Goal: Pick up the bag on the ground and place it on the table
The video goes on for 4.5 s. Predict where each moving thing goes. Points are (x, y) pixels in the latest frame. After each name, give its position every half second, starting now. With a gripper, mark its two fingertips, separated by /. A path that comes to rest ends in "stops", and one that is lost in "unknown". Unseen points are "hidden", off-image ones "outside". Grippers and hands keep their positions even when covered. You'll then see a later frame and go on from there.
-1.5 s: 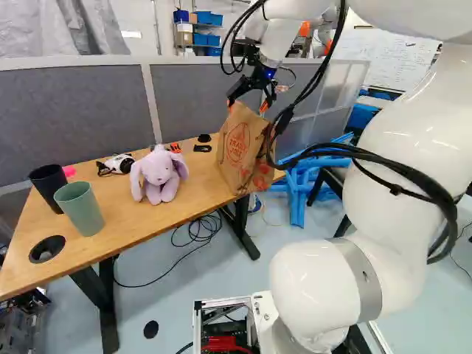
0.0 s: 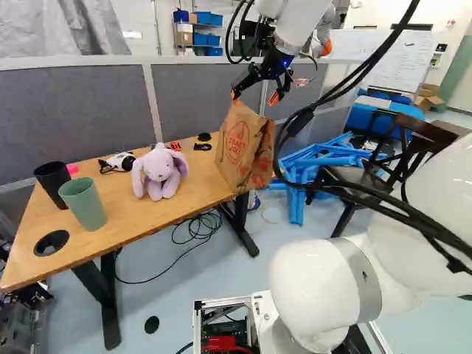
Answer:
robot's right gripper: (235, 108)/(268, 109) (235, 108)/(268, 109) (235, 108)/(268, 109) (235, 109)/(268, 110) (236, 112)/(269, 113) (238, 118)/(270, 118) (241, 126)/(272, 126) (243, 136)/(274, 135) (245, 146)/(275, 145) (245, 153)/(275, 152)

